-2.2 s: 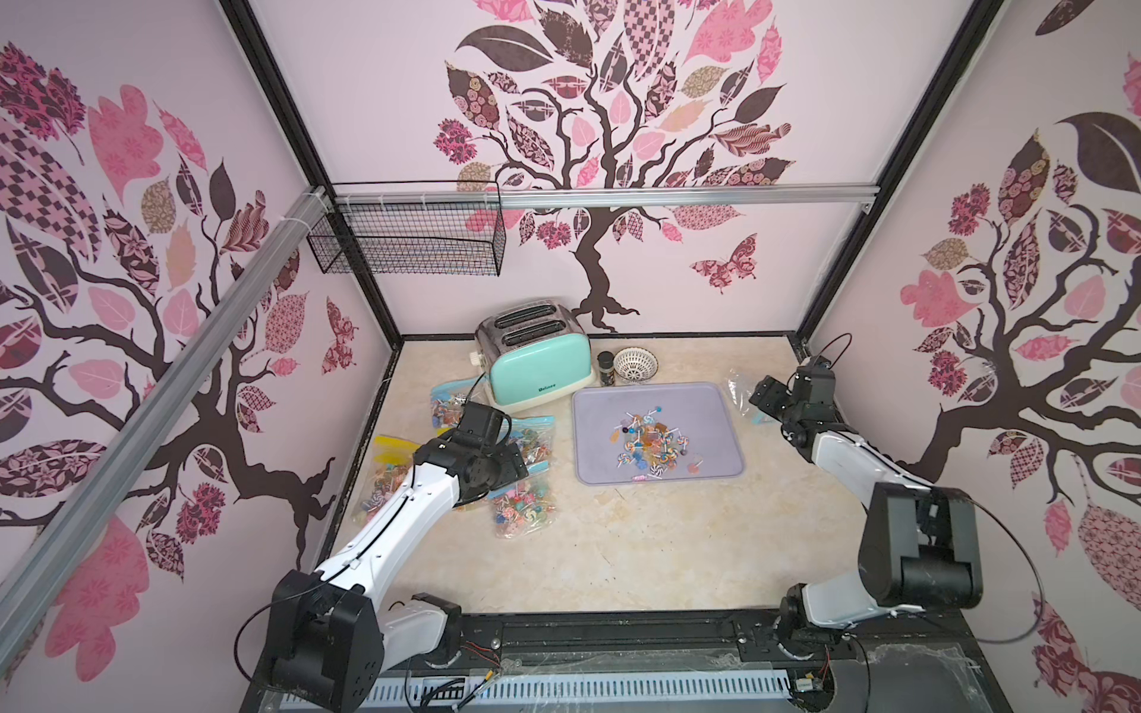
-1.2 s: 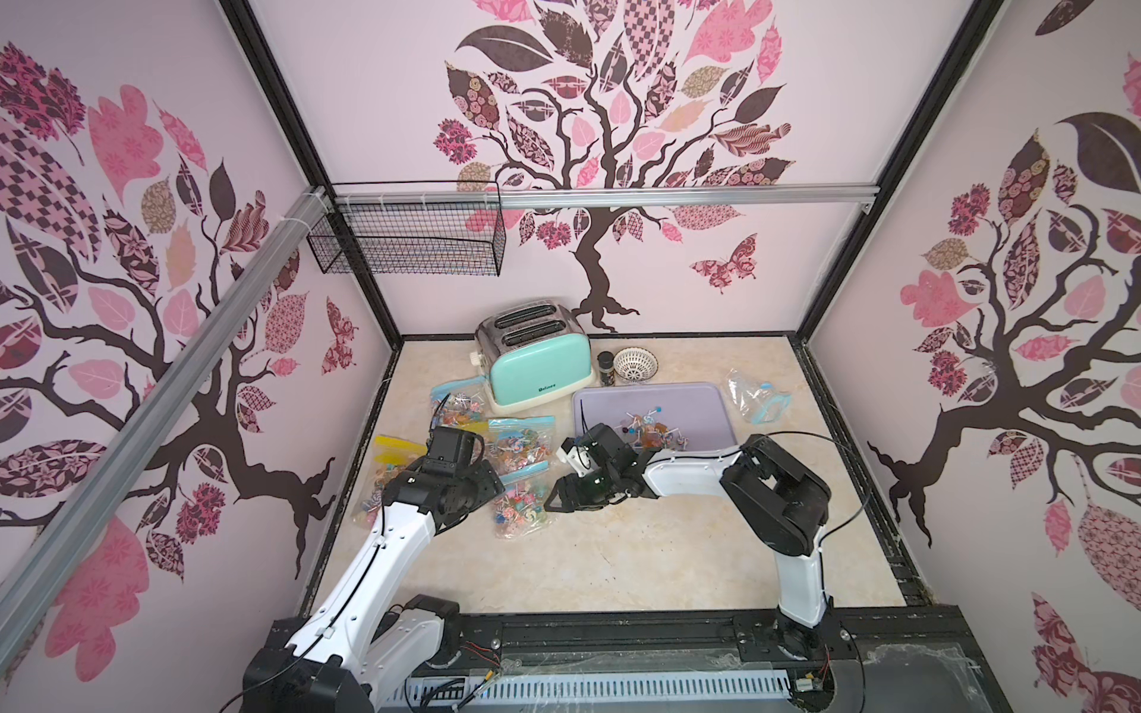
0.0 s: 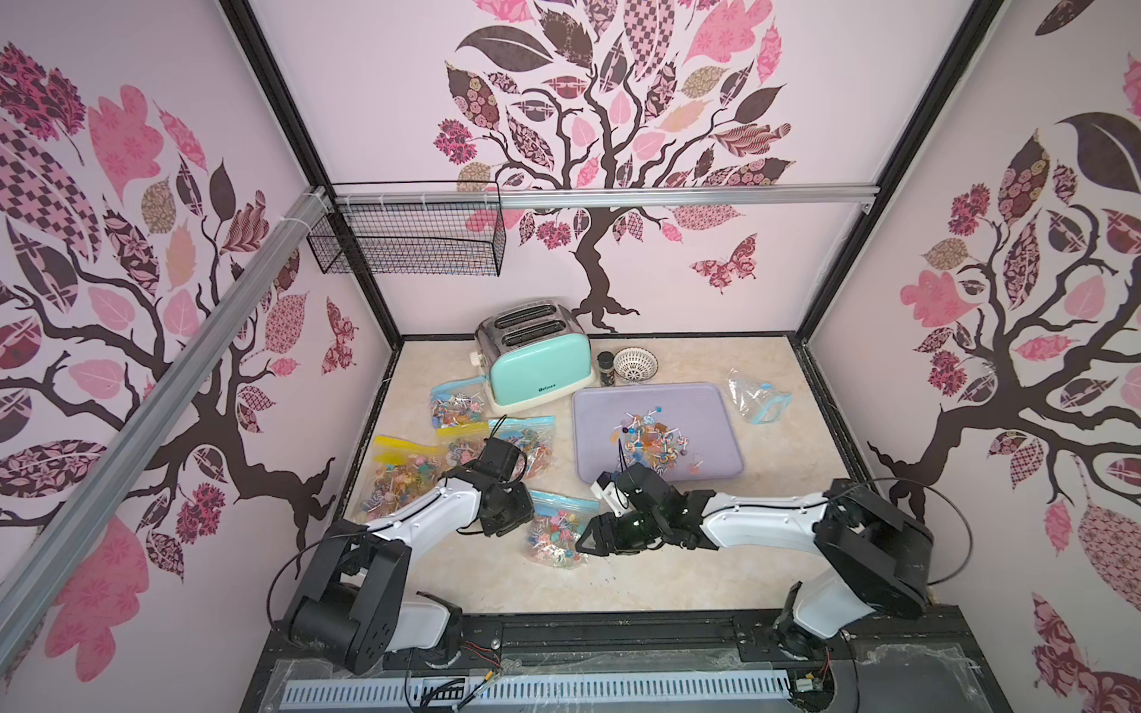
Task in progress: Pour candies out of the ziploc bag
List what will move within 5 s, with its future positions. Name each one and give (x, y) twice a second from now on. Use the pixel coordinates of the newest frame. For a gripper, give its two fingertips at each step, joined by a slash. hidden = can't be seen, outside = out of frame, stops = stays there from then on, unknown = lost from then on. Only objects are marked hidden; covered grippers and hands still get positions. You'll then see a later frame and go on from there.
blue-zip candy bag: (560, 529) (585, 535) (590, 542) (596, 549) stops
robot's left gripper: (518, 523)/(533, 515) (568, 510)/(583, 507) (588, 503)/(609, 502) (609, 525)/(624, 526) (617, 543)/(628, 543) stops
robot's right gripper: (576, 546)/(594, 544) (616, 515)/(638, 513) (646, 509)/(669, 507) (688, 480)/(706, 483) (683, 478)/(700, 479) (682, 479)/(698, 480) (682, 479)/(697, 480) (678, 481)/(692, 482) (638, 531)/(649, 530) (626, 535)/(635, 535) (622, 532)/(628, 532)

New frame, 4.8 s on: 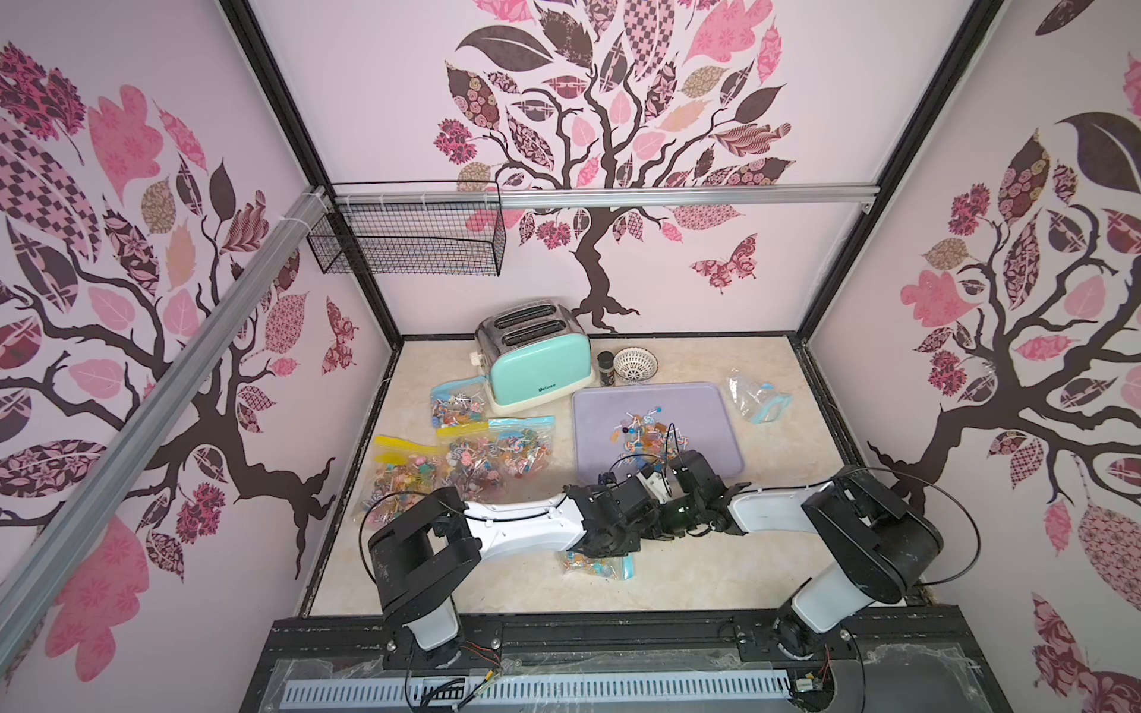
robot's left gripper: (622, 543)/(623, 543) (622, 543)/(622, 543) (617, 543)/(617, 543) (612, 545)/(623, 543) (619, 544)/(620, 544) (614, 544)/(615, 544) (609, 541)/(609, 540) (608, 529)/(608, 529) (618, 509)/(618, 509) (621, 522)/(622, 522) (612, 525)/(622, 524)
robot's right gripper: (622, 532)/(630, 532) (619, 532)/(623, 532) (617, 534)/(617, 534) (618, 531)/(618, 531) (621, 534)/(621, 534) (620, 533)/(620, 533) (620, 530)/(620, 530) (623, 525)/(624, 525) (635, 521)/(644, 520) (625, 493)/(649, 498) (609, 506)/(630, 513)

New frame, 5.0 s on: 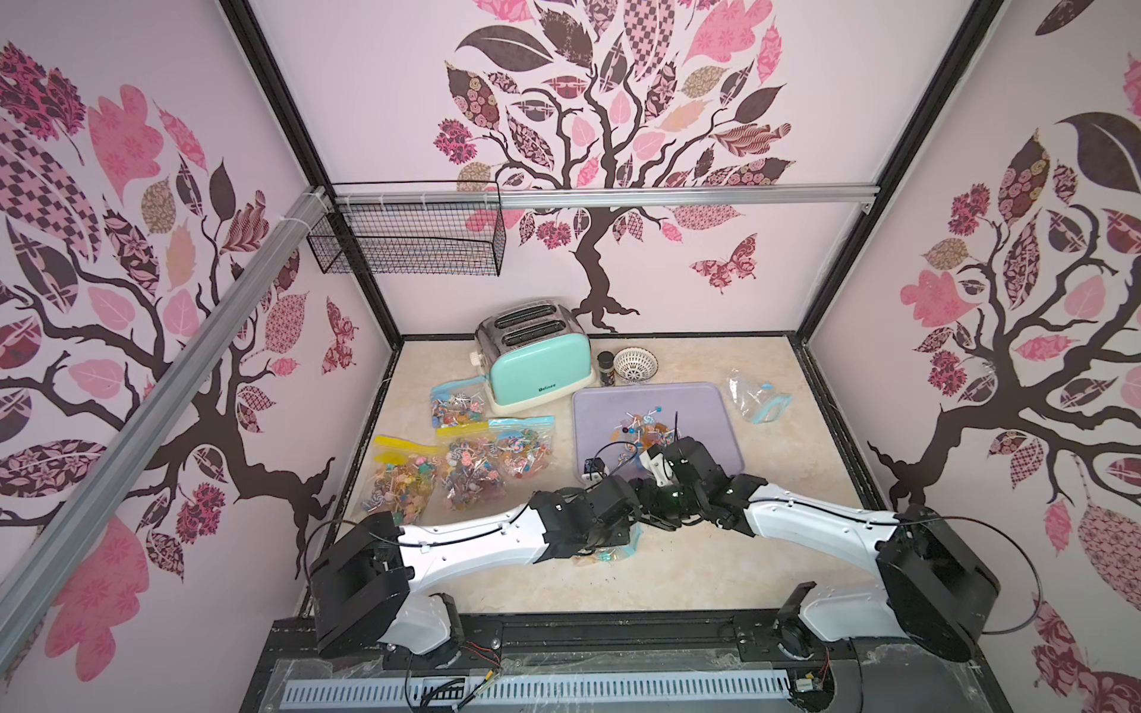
blue-zip candy bag: (603, 535) (604, 532) (604, 530) (604, 527) (604, 525) (614, 479) (631, 428) (646, 421) (656, 421) (662, 421) (708, 449)
robot's left gripper: (615, 525)/(620, 524) (563, 510)/(597, 503) (568, 529)/(600, 520) (575, 534)/(595, 529) (584, 529)/(584, 529) (598, 475)/(598, 475) (608, 412)/(608, 412) (635, 402)/(636, 402) (657, 399)/(657, 398) (659, 389)/(659, 389) (661, 388)/(661, 388)
robot's right gripper: (609, 506)/(631, 514) (609, 518)/(624, 524) (621, 529)/(621, 529) (621, 529)/(621, 529) (621, 528)/(621, 528) (620, 461)/(620, 461) (637, 398)/(637, 398) (669, 390)/(669, 391) (669, 408)/(681, 413) (669, 404)/(694, 413) (687, 409)/(712, 416)

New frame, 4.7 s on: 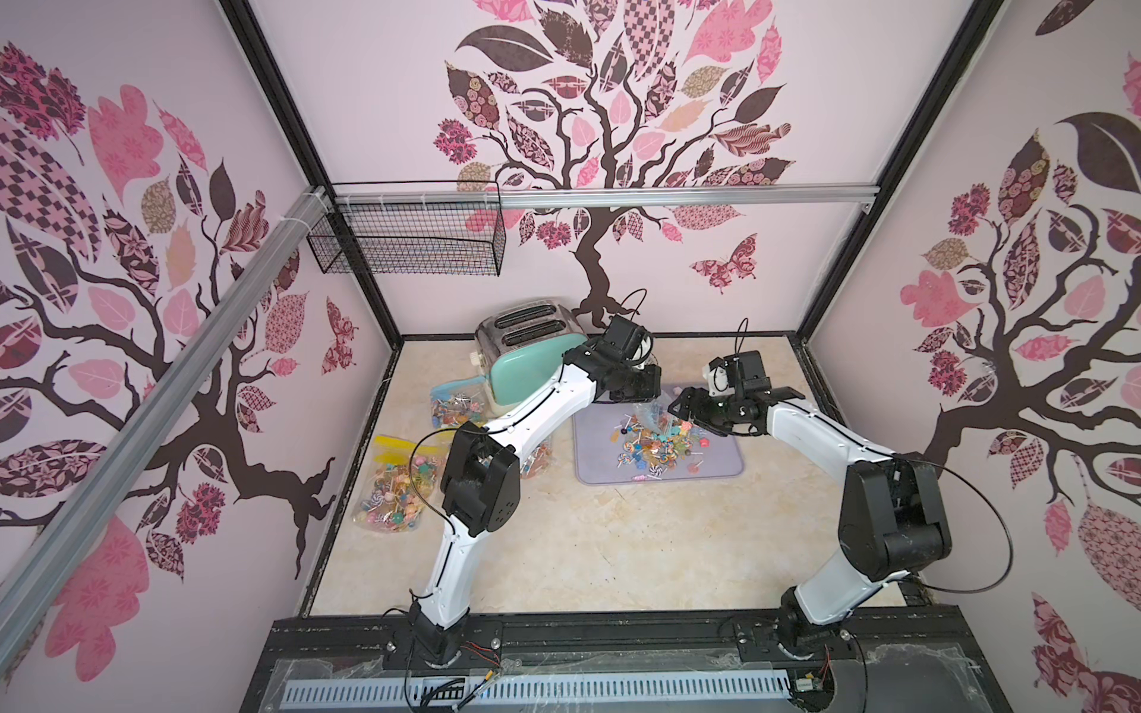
blue-zip candy bag: (663, 421) (731, 464) (798, 507) (789, 507) (777, 504) stops
blue-zip candy bag: (522, 446) (522, 446) (522, 446) (522, 446) (522, 446) (522, 446) (524, 447) (537, 464) (564, 527) (569, 532) (570, 521)
robot's left gripper: (656, 390)/(657, 390) (688, 400)/(688, 400) (788, 478)/(789, 478) (753, 484)/(787, 490) (681, 474)/(723, 489) (527, 438)/(562, 431) (529, 454)/(555, 451) (549, 465)/(550, 465) (551, 545)/(563, 550) (517, 541)/(517, 541) (528, 540)/(529, 540)
robot's right gripper: (670, 407)/(695, 416) (717, 399)/(746, 407) (778, 396)/(812, 406) (762, 404)/(796, 412) (754, 405)/(788, 413) (674, 444)/(696, 446) (654, 448)/(672, 448) (654, 448)/(671, 448) (659, 453)/(678, 454) (638, 485)/(653, 484) (622, 499)/(633, 498)

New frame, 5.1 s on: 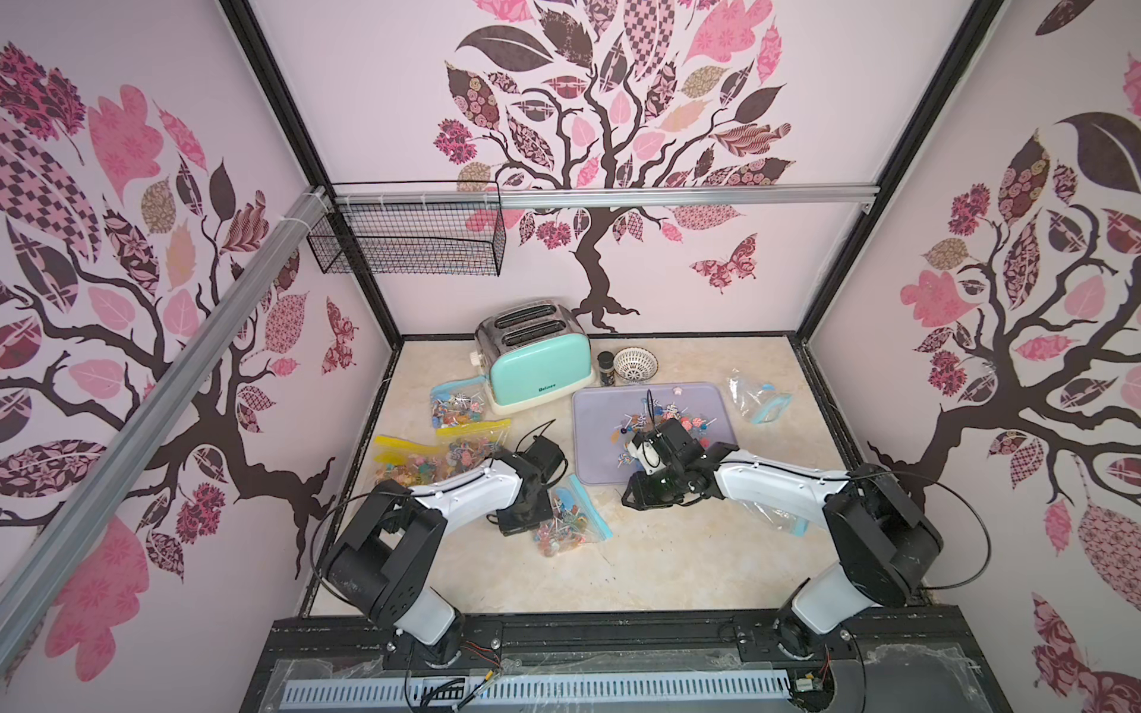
robot's left gripper: (528, 524)/(529, 524) (536, 489)/(541, 488) (557, 506)/(581, 505) (595, 517)/(606, 515) (589, 518)/(598, 517) (590, 518)/(597, 517) (592, 519)/(593, 519) (584, 536)/(585, 536) stops
robot's right gripper: (622, 500)/(633, 498) (623, 500)/(635, 499) (654, 471)/(668, 470) (665, 481)/(679, 480) (666, 483)/(680, 482) (666, 483)/(680, 482) (664, 485)/(677, 484) (620, 524)/(630, 522) (597, 534)/(607, 534) (592, 526)/(600, 527) (592, 525)/(597, 525)

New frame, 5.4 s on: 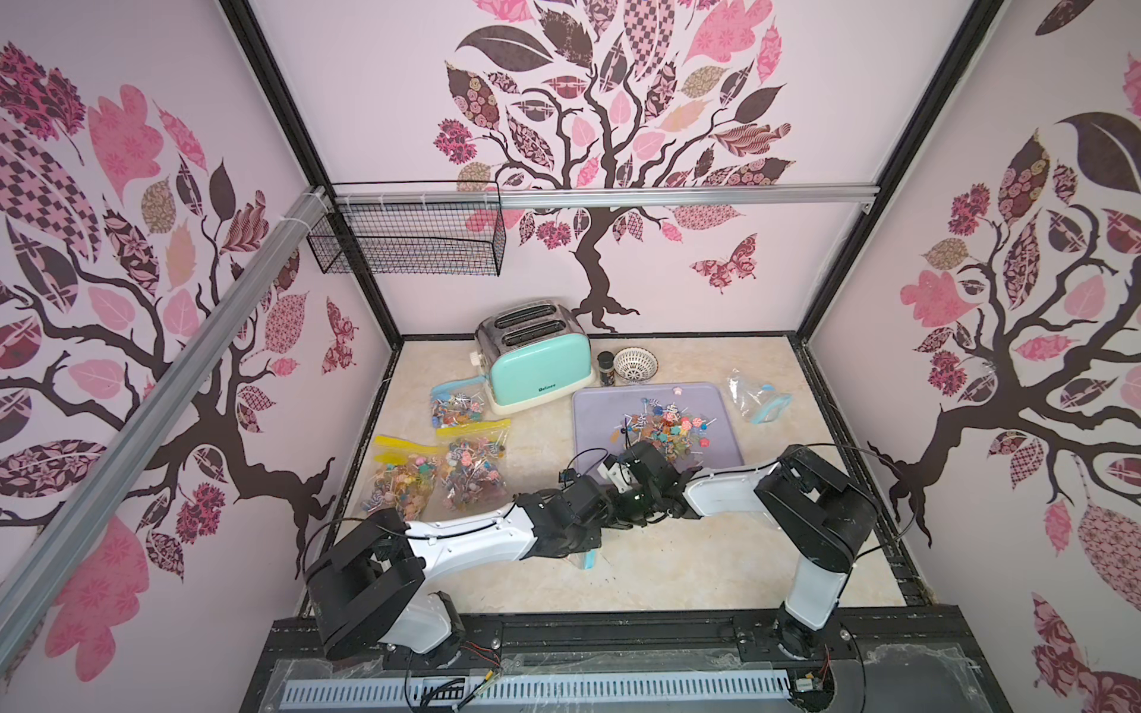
blue-zip candy bag: (560, 537) (560, 537) (562, 537) (563, 537) (563, 537) (568, 531) (573, 517) (581, 519) stops
robot's left gripper: (588, 536)/(588, 536) (578, 537)/(595, 535) (582, 533)/(593, 532) (588, 531)/(589, 531) (588, 530)/(589, 530) (575, 528)/(575, 527) (591, 495)/(592, 495) (588, 509)/(589, 509) (589, 513)/(589, 513) (541, 507)/(576, 502) (542, 525)/(577, 518)
robot's right gripper: (589, 521)/(591, 521) (589, 520)/(589, 520) (589, 520)/(589, 520) (591, 520)/(591, 520) (594, 519)/(595, 519) (601, 516)/(601, 516) (609, 510)/(609, 510) (605, 487)/(629, 489) (581, 495)/(602, 506) (581, 501)/(595, 509) (593, 512)/(593, 512)

